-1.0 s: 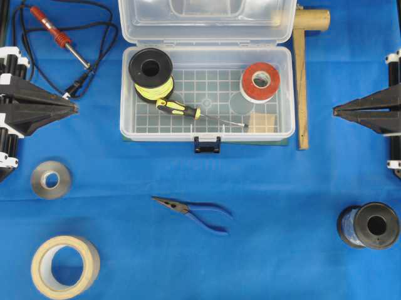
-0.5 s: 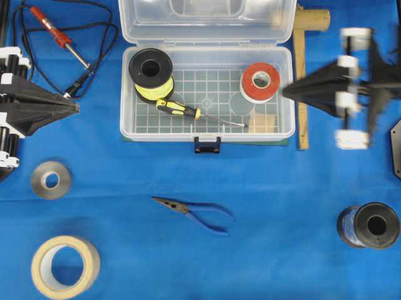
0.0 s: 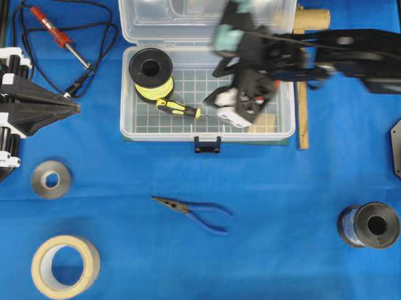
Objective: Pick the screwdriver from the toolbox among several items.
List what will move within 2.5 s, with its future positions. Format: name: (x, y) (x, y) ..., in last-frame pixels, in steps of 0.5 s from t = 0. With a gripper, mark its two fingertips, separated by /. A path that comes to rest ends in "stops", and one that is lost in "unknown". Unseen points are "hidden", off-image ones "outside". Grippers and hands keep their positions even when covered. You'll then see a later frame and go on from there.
yellow and black screwdriver: (195, 112) (195, 112) (195, 112) (202, 115) (214, 120) (202, 160)
robot's left gripper: (75, 108)/(74, 112) (75, 101)/(75, 105) (75, 97)/(75, 100) (74, 92)/(74, 96) (74, 91)/(74, 95) (74, 89)/(74, 92)
robot's right gripper: (203, 103)/(218, 71) (173, 113)/(189, 87) (172, 115)/(180, 102) (179, 100)/(188, 86) (191, 124)/(199, 107) (183, 175)/(189, 158)

